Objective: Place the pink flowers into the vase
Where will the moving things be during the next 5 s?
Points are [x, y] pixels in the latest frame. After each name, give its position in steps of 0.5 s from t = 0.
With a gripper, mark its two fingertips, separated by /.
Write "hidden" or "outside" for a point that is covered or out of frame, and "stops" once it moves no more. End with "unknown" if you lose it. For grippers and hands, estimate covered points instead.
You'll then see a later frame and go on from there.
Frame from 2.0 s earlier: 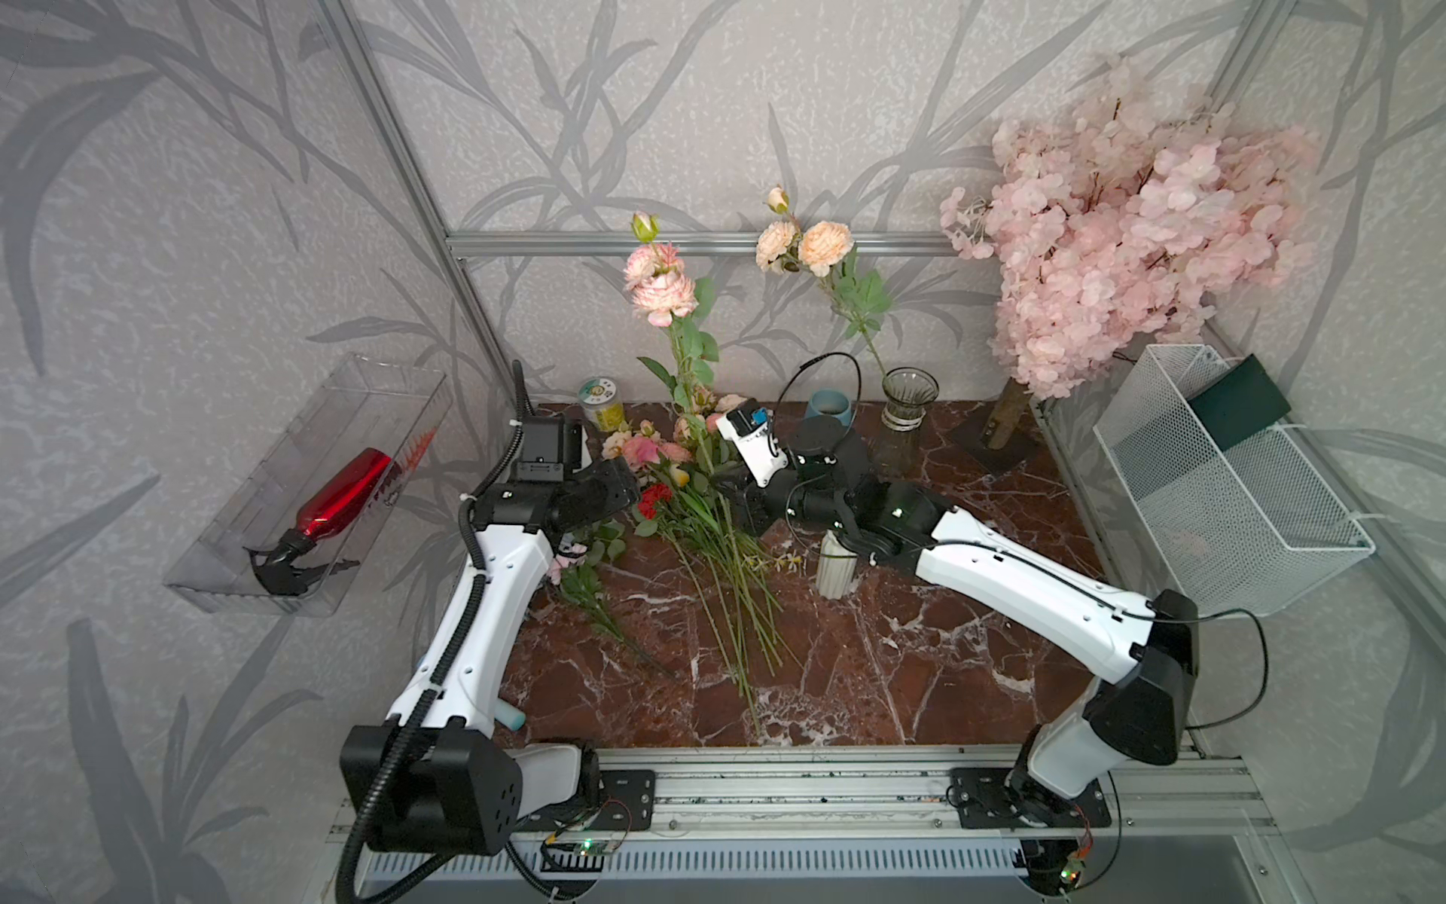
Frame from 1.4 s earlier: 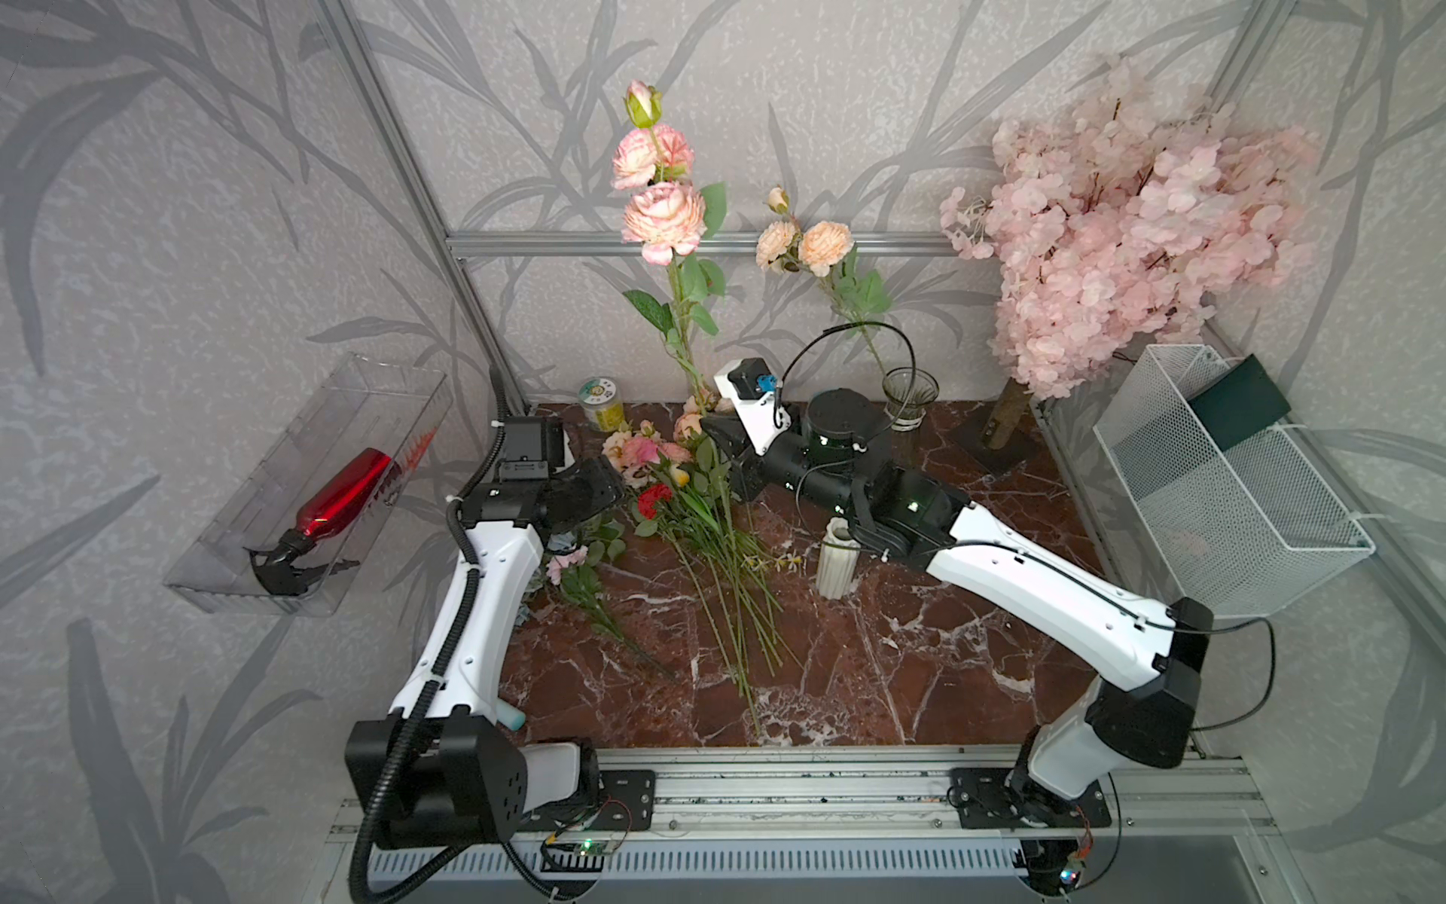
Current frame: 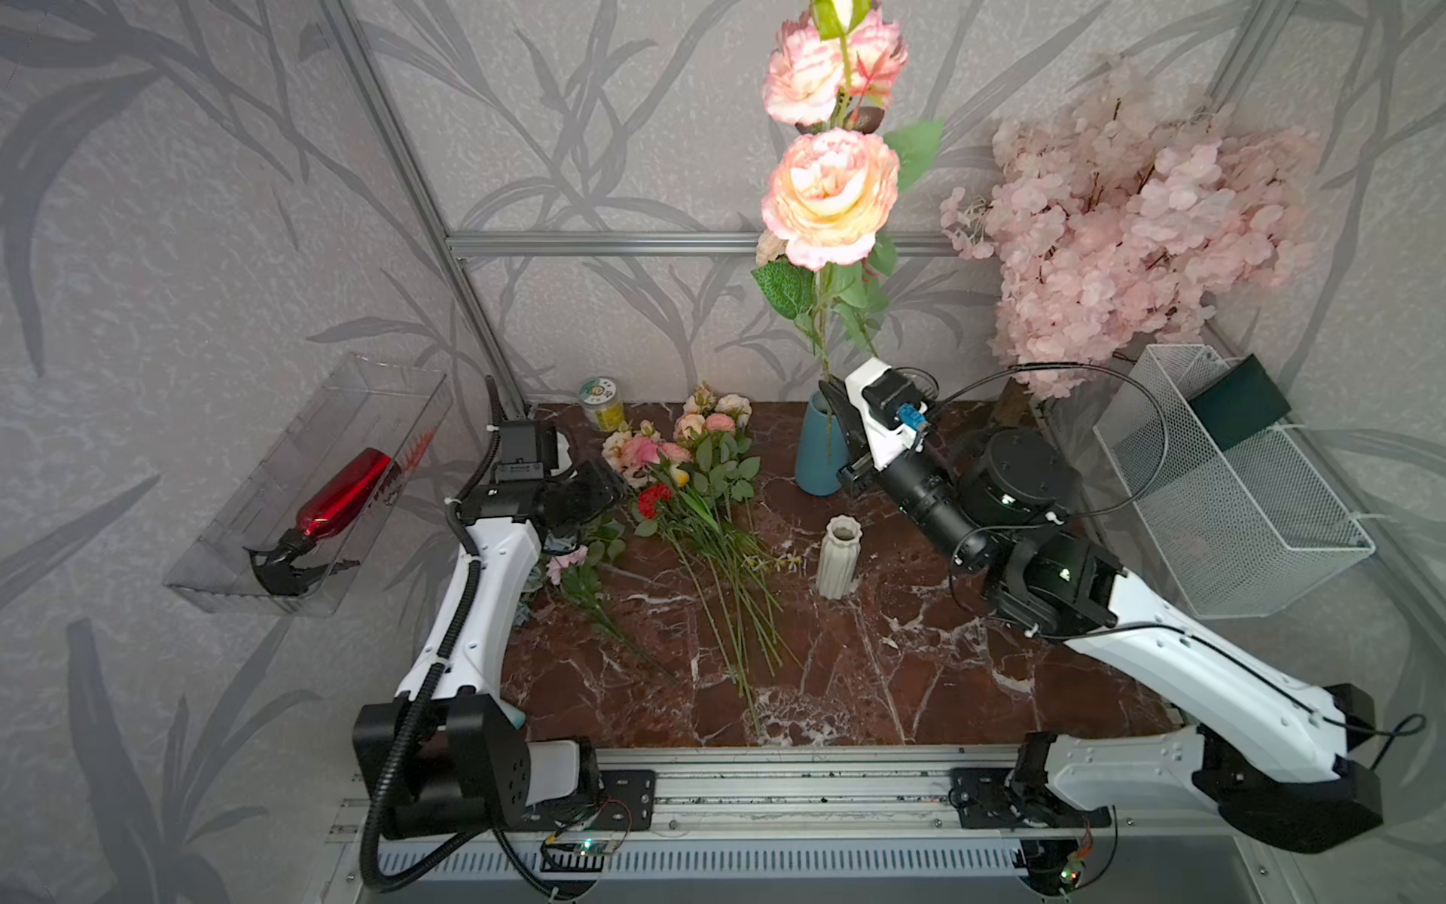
tall pink rose spray: [836, 208] [845, 203] [905, 187] [957, 166] [950, 156] [949, 145] [947, 133] [957, 135] [967, 131] stops
right gripper: [820, 380]/[827, 386] [861, 375]/[868, 380] [902, 358]/[910, 362] [923, 327]/[932, 329] [916, 305]/[925, 307] [913, 288]/[922, 290] [911, 271]/[920, 273] [925, 270]/[934, 272] [935, 261]/[944, 263] [939, 247]/[948, 249] [934, 249]/[943, 251]

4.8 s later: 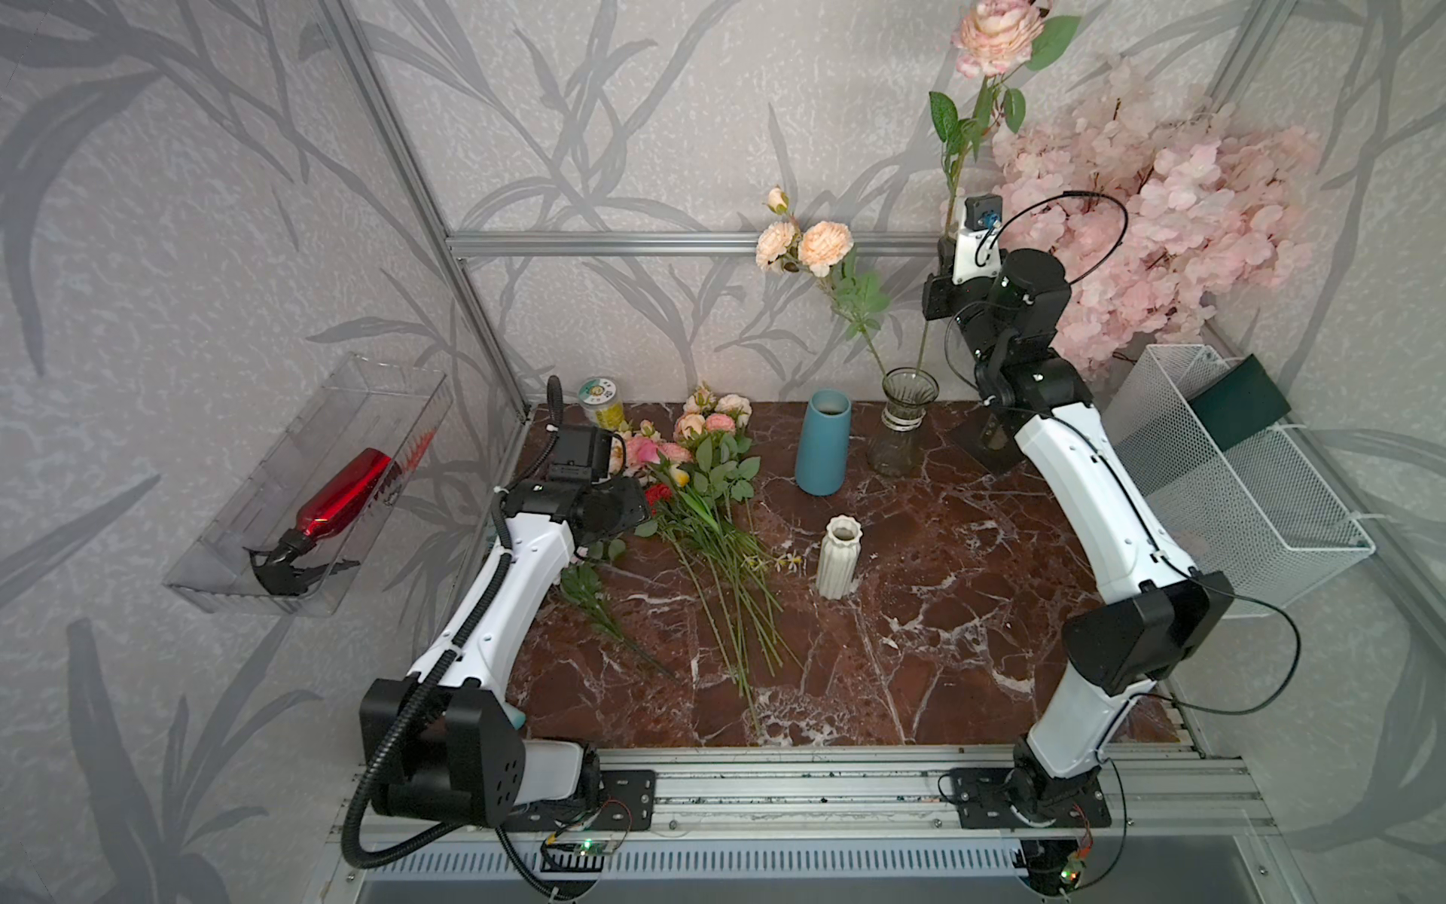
tall pink rose spray: [976, 120] [965, 145] [937, 193] [933, 226] [923, 267] [883, 286] [857, 295] stops
red rose: [696, 551] [696, 551] [696, 551] [696, 551] [696, 551] [696, 551] [696, 551] [696, 551] [696, 551] [694, 549] [667, 522]
left gripper: [651, 495]/[644, 513] [642, 497]/[635, 515] [637, 497]/[631, 515] [637, 497]/[630, 515] [637, 495]/[630, 514] [637, 495]/[630, 513] [668, 509]/[657, 525] [698, 527]/[679, 543] [708, 539]/[686, 554] [701, 543]/[692, 550] [677, 525]/[670, 531]
right gripper: [940, 242]/[949, 244] [927, 257]/[936, 259] [907, 289]/[916, 292] [904, 313]/[913, 315] [902, 337]/[911, 339] [892, 367]/[909, 369] [885, 390]/[905, 394] [882, 424]/[899, 431] [885, 446]/[898, 455] [884, 448]/[898, 457] [859, 459]/[872, 470]

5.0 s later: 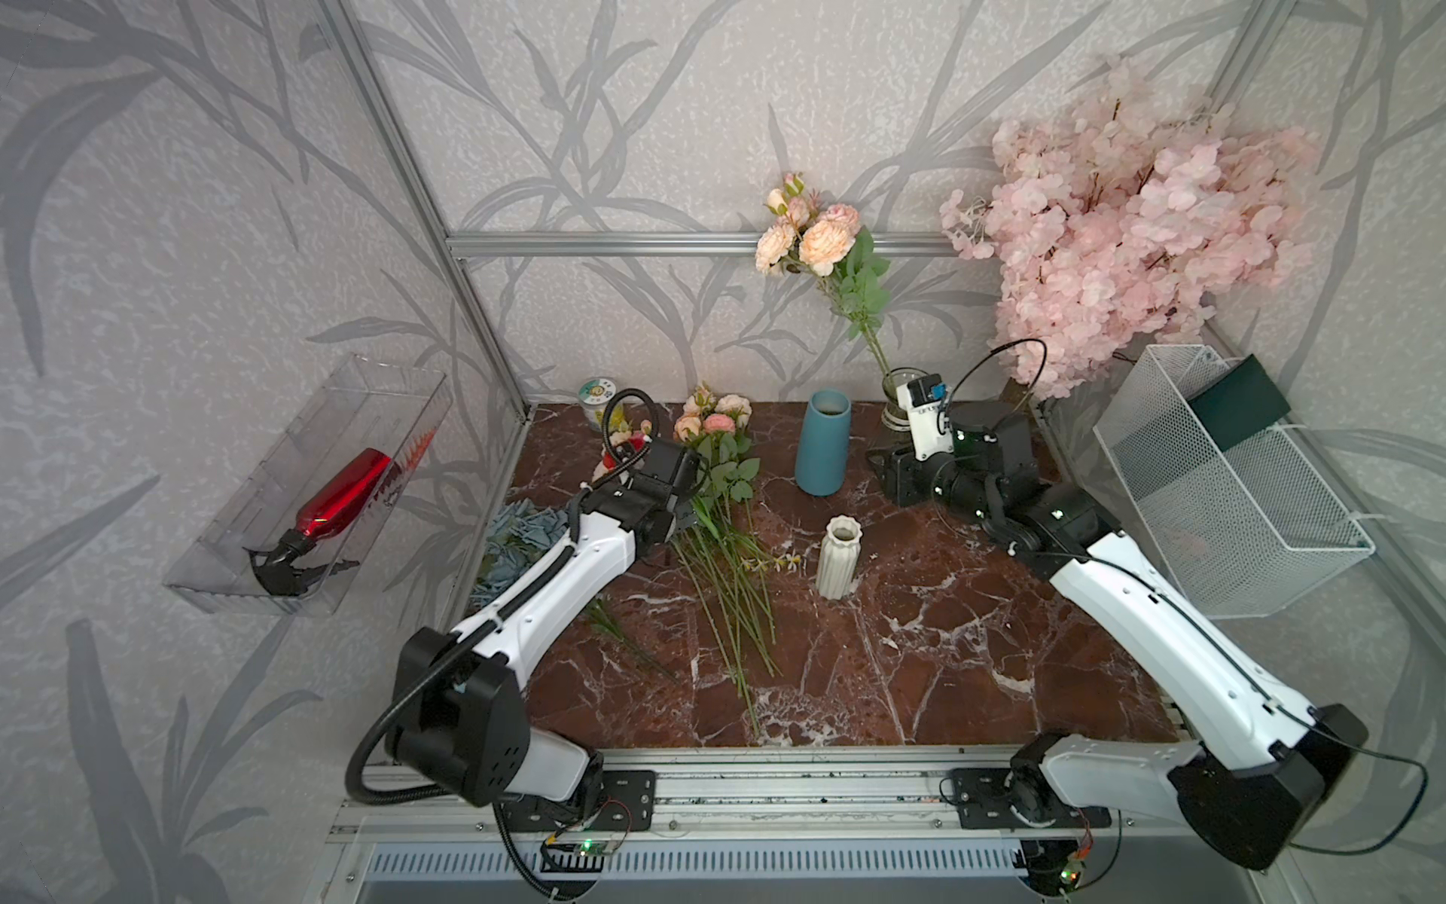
red rose: [673, 518] [587, 576] [598, 592] [601, 597] [625, 568] [644, 579] stops
deep pink rosebud stem: [682, 529] [662, 540] [662, 540] [662, 540] [662, 540] [661, 540] [646, 534] [618, 518] [622, 551] [642, 542] [642, 542]
left gripper: [682, 520]/[676, 527] [606, 590]/[599, 597] [620, 601]/[602, 613] [619, 592]/[599, 605] [605, 567]/[587, 583] [599, 567]/[581, 583] [599, 567]/[581, 583] [599, 567]/[581, 583] [599, 563]/[581, 579] [599, 559]/[581, 575] [599, 549]/[581, 565]
right gripper: [865, 457]/[879, 468] [770, 490]/[784, 506] [721, 528]/[736, 545] [685, 551]/[701, 568] [662, 556]/[679, 569] [662, 558]/[671, 564] [656, 548]/[663, 555] [634, 539]/[640, 546] [619, 577]/[627, 584] [629, 554]/[647, 570] [671, 482]/[689, 498]

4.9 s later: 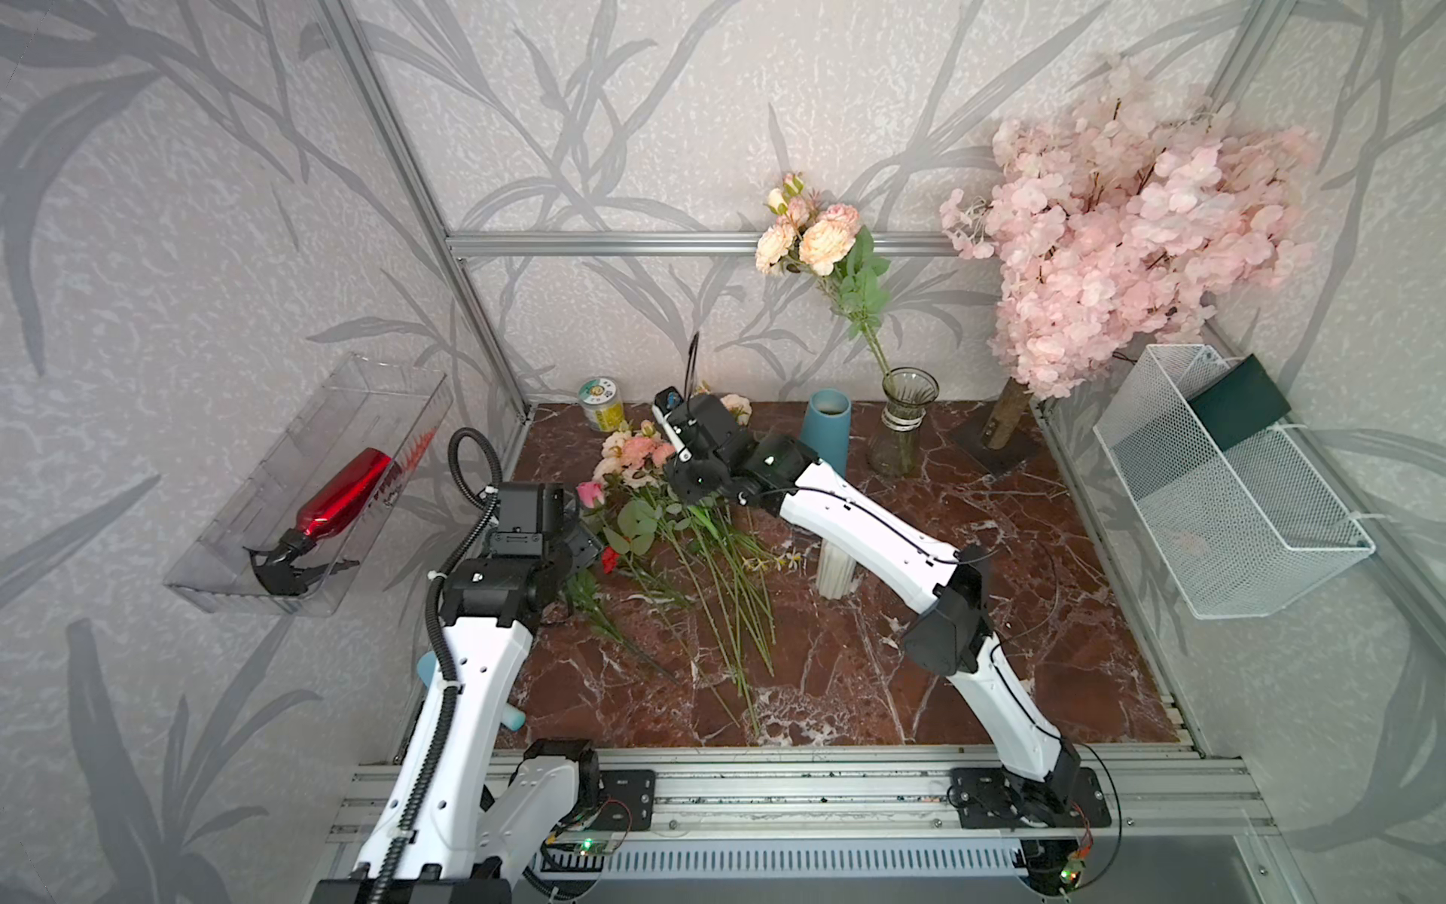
peach rose: [723, 508] [723, 508] [723, 508] [723, 508] [723, 508] [723, 508] [717, 500] [711, 492] [705, 484] [609, 536] [596, 558]
right gripper: [669, 481]/[687, 497] [677, 485]/[696, 500] [686, 488]/[704, 502] [691, 497]/[709, 511] [698, 504]/[716, 515] [709, 511]/[719, 518] [712, 508]/[721, 515] [715, 505]/[723, 512] [719, 502]/[725, 508] [636, 558]/[642, 565] [621, 574]/[633, 584]

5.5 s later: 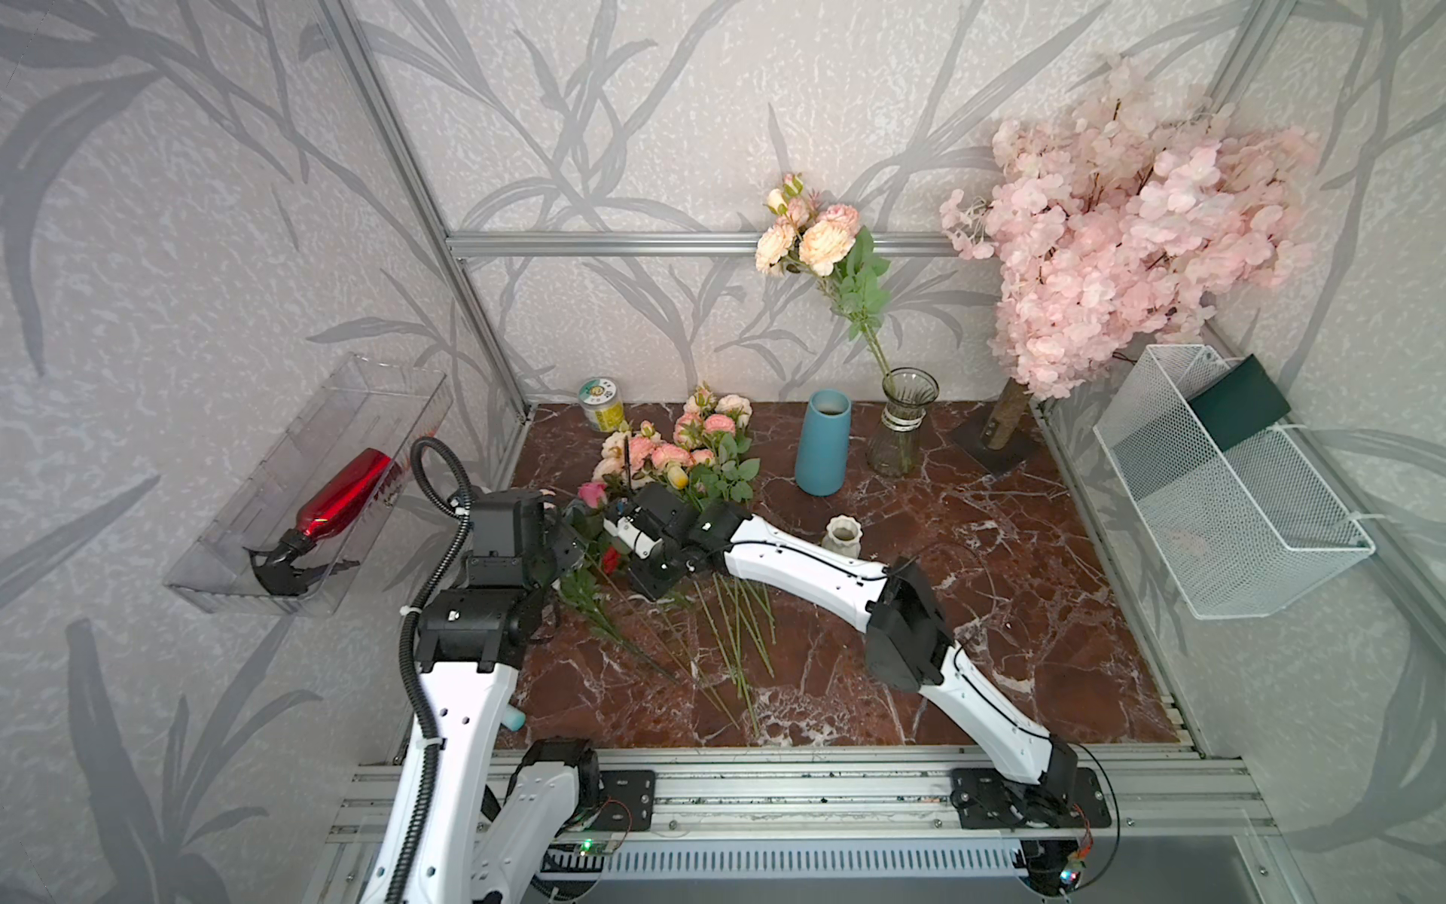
yellow tulip: [721, 542] [721, 542] [721, 542] [721, 542] [721, 542] [721, 542] [721, 542] [721, 542] [672, 549] [635, 574] [639, 603]
left gripper: [581, 545]/[563, 560] [631, 525]/[613, 541] [629, 521]/[611, 537] [608, 527]/[590, 543] [608, 531]/[590, 547] [608, 533]/[590, 549] [608, 533]/[590, 549] [608, 533]/[590, 549] [603, 530]/[585, 545] stops
right gripper: [624, 579]/[642, 594] [720, 509]/[738, 527] [724, 511]/[742, 528] [689, 540]/[707, 556] [692, 541]/[709, 556] [697, 542]/[713, 556] [701, 542]/[714, 553] [705, 542]/[713, 549] [667, 554]/[674, 560] [633, 570]/[643, 579] [661, 555]/[676, 570]

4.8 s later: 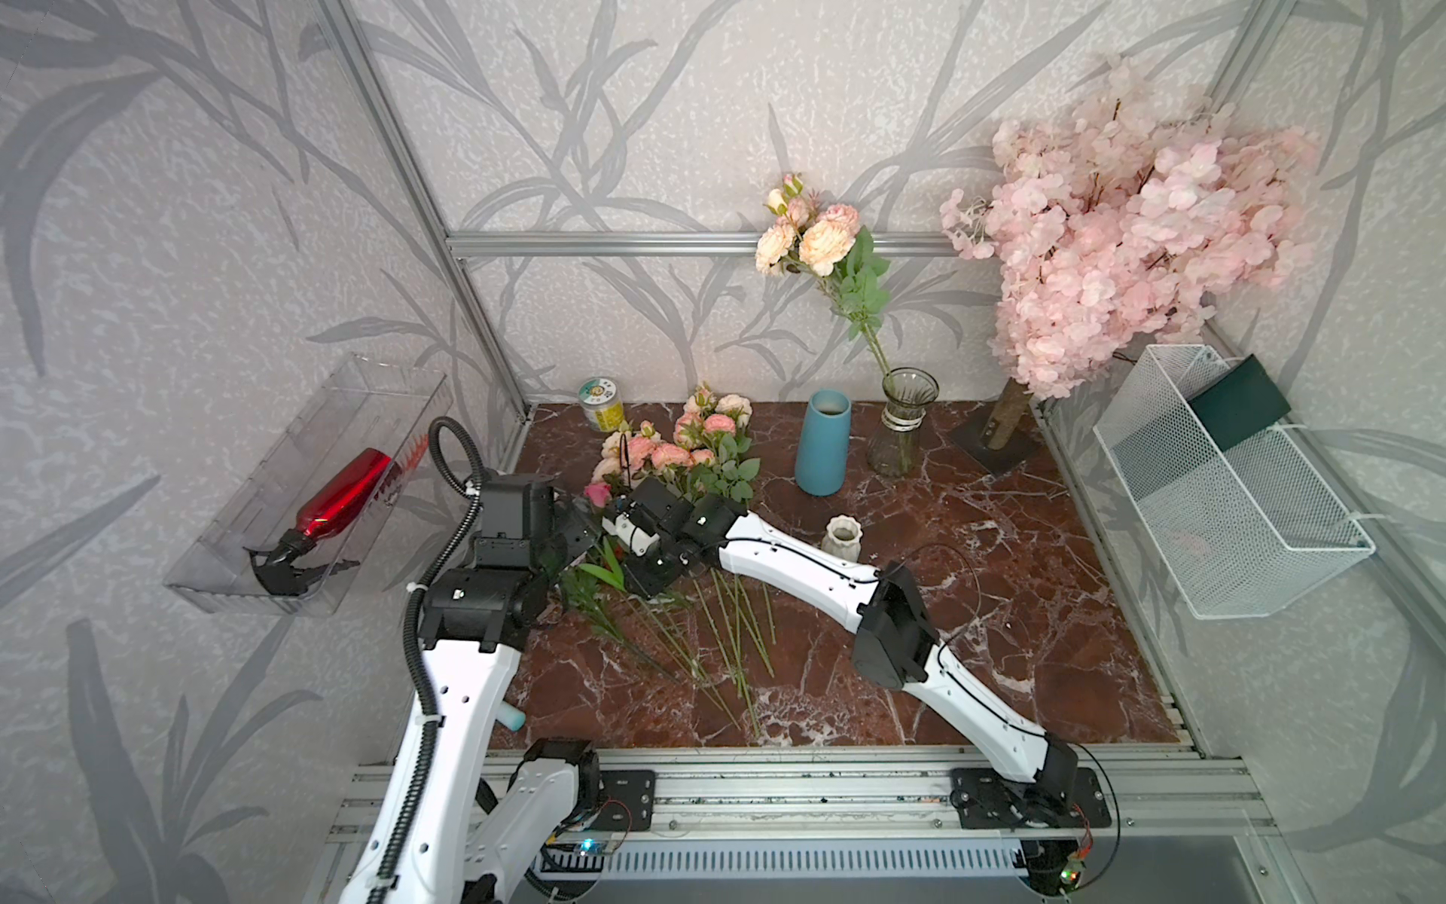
left gripper: [594, 529]/[576, 545] [615, 513]/[596, 529] [676, 470]/[658, 486] [713, 481]/[692, 496] [734, 498]/[711, 511] [743, 504]/[721, 518] [756, 507]/[733, 521] [751, 513]/[729, 526] [745, 522]/[725, 534] [729, 527]/[720, 533] [709, 508]/[700, 515]
right gripper: [630, 581]/[644, 594] [707, 515]/[725, 533] [823, 504]/[839, 525] [836, 523]/[852, 543] [845, 516]/[861, 537] stops

